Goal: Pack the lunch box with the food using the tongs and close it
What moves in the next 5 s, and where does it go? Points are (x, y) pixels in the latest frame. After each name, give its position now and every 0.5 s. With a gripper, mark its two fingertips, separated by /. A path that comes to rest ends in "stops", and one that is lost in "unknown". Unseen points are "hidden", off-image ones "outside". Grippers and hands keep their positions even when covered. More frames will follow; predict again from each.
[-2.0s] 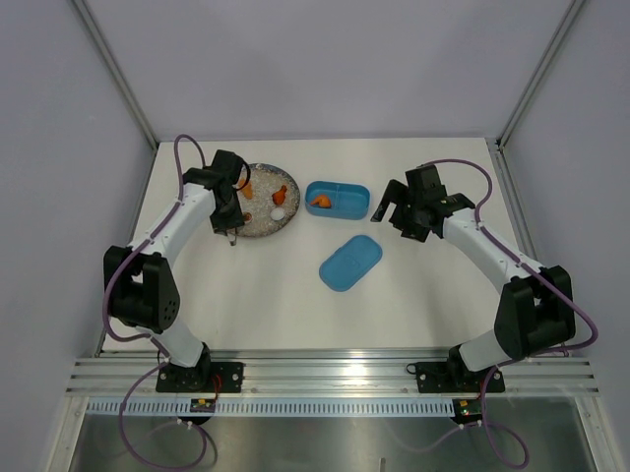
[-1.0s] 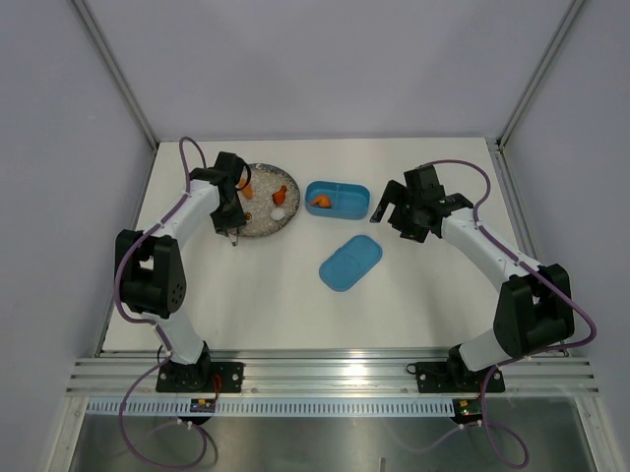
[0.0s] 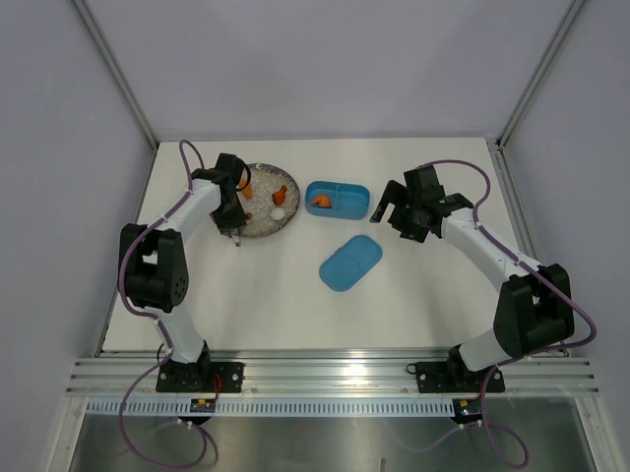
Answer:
pink-tipped metal tongs: (232, 217) (243, 196) (309, 192) (331, 203) (342, 209) (343, 211) (344, 205) (344, 200) (343, 201) (338, 209) (338, 209)
red sausage: hidden hidden (318, 175) (344, 185) (354, 194) (354, 201) (355, 200) (355, 199) (354, 199) (348, 202) (349, 201)
robot's left gripper: (232, 234)/(238, 232) (244, 213)/(250, 212) (307, 206)/(313, 207) (329, 210)/(334, 211) (334, 215)/(340, 217) (332, 215)/(342, 218) (334, 213)/(341, 215) (334, 204)/(341, 206) (333, 205)/(340, 206) (328, 214)/(334, 216) (329, 214)/(335, 216)
robot's right gripper: (372, 219)/(401, 234) (374, 215)/(402, 230) (404, 210)/(432, 228) (411, 214)/(438, 232) (411, 217)/(438, 235) stops

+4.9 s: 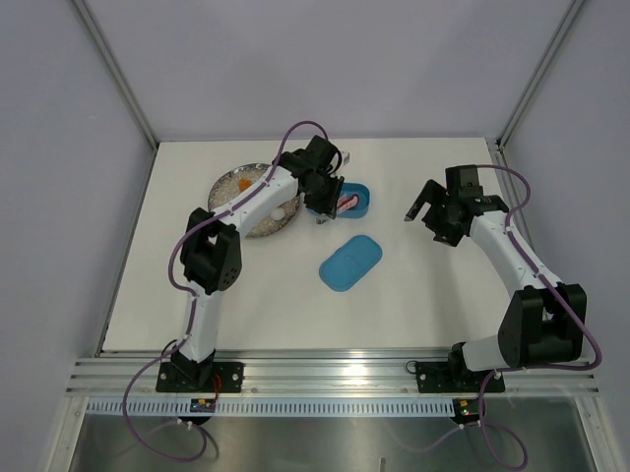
pink-tipped metal tongs: (338, 209) (339, 209) (342, 209) (340, 206) (335, 201) (293, 203) (257, 209) (258, 216) (259, 216) (260, 214) hidden
robot's left gripper: (328, 214)/(335, 216) (330, 215)/(337, 218) (328, 213)/(339, 217) (329, 209)/(339, 213) (329, 202)/(337, 205) (316, 193)/(323, 196) (268, 219)/(274, 219) (261, 226)/(271, 225) (263, 225)/(273, 223) stops

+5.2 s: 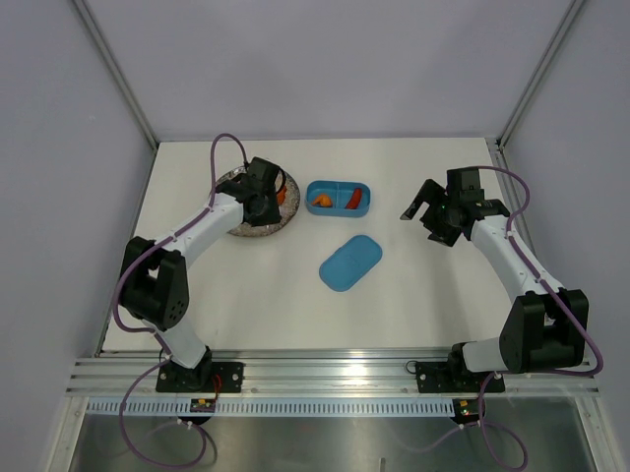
pink-tipped metal tongs: hidden hidden (268, 192) (294, 181) (310, 181) stops
small white food piece: hidden hidden (287, 193) (314, 181) (330, 183) (333, 185) stops
robot's left gripper: (267, 222)/(275, 221) (264, 222)/(273, 221) (265, 204)/(273, 203) (302, 189)/(310, 190) (314, 189)/(321, 190) (317, 192)/(325, 193) (317, 192)/(325, 193) (317, 192)/(325, 193) (317, 192)/(325, 193) (315, 190)/(325, 191) (313, 186)/(324, 187)

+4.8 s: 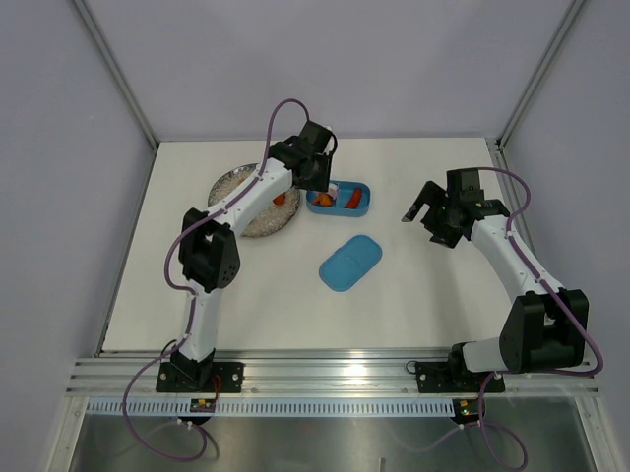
pink-tipped metal tongs: (315, 180) (311, 178) (315, 170) (320, 176) (319, 172) (316, 167) (315, 168) (317, 170) (317, 173) (318, 176) (319, 179)
robot's left gripper: (314, 188)/(324, 189) (315, 181)/(319, 181) (318, 173)/(322, 174) (323, 178)/(328, 179) (322, 177)/(327, 177) (319, 163)/(324, 164) (318, 170)/(322, 171) (319, 173)/(324, 174) (319, 178)/(323, 179) (319, 177)/(323, 178) (322, 184)/(326, 185)

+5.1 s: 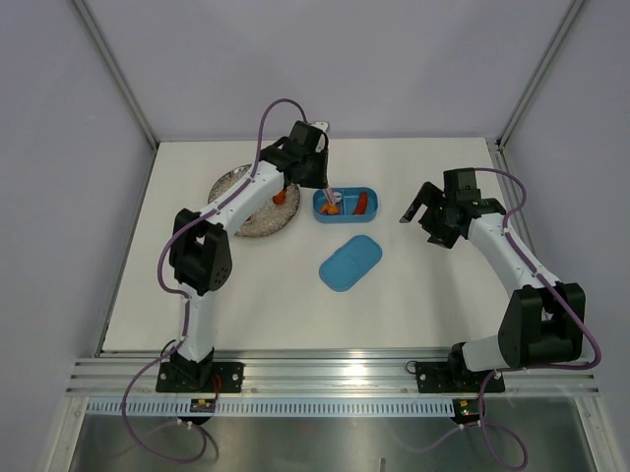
pink-tipped metal tongs: (319, 180) (316, 181) (304, 192) (287, 244) (285, 267) (291, 271) stops
robot's left gripper: (322, 184)/(326, 185) (317, 185)/(322, 185) (304, 189)/(308, 189) (294, 243)/(299, 243) (286, 260)/(292, 261) (277, 285)/(290, 287) (271, 289)/(294, 293) (287, 270)/(309, 272) (294, 256)/(314, 257) (292, 254)/(312, 255) (291, 259)/(312, 259)
robot's right gripper: (402, 220)/(428, 238) (402, 220)/(428, 238) (402, 221)/(428, 239) (396, 221)/(422, 239) (394, 223)/(420, 240) (393, 223)/(419, 240) (393, 223)/(419, 241) (373, 239)/(399, 248) (369, 268)/(384, 275) (365, 259)/(377, 266) (374, 259)/(374, 259)

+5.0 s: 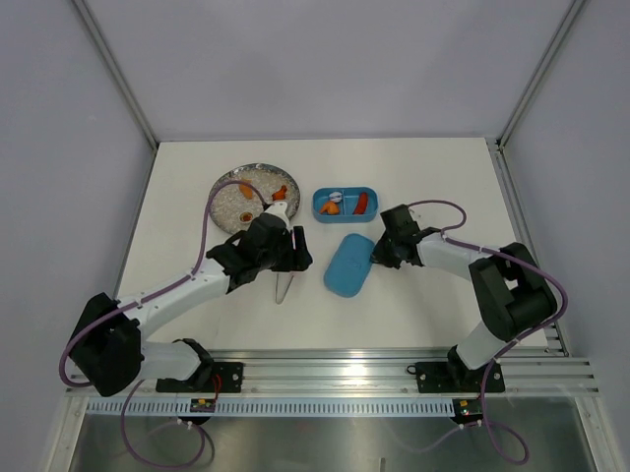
blue lid: (349, 265) (351, 261) (339, 261) (334, 261) (329, 261) (330, 227) (332, 183) (343, 171) (348, 180) (349, 189) (349, 195)
robot's left gripper: (291, 259)/(312, 259) (316, 272)/(340, 274) (327, 267)/(344, 268) (325, 264)/(337, 264) (328, 261)/(330, 261) (306, 175)/(309, 176) (323, 175)/(325, 177) (344, 174)/(345, 177) (350, 183)/(351, 186) (350, 192)/(351, 195) (352, 196)/(353, 199)
robot's right gripper: (374, 259)/(374, 259) (374, 253)/(374, 253) (359, 250)/(359, 250) (356, 257)/(356, 257) (350, 254)/(360, 259) (383, 223)/(409, 237) (404, 230)/(429, 248) (431, 231)/(452, 254) stops

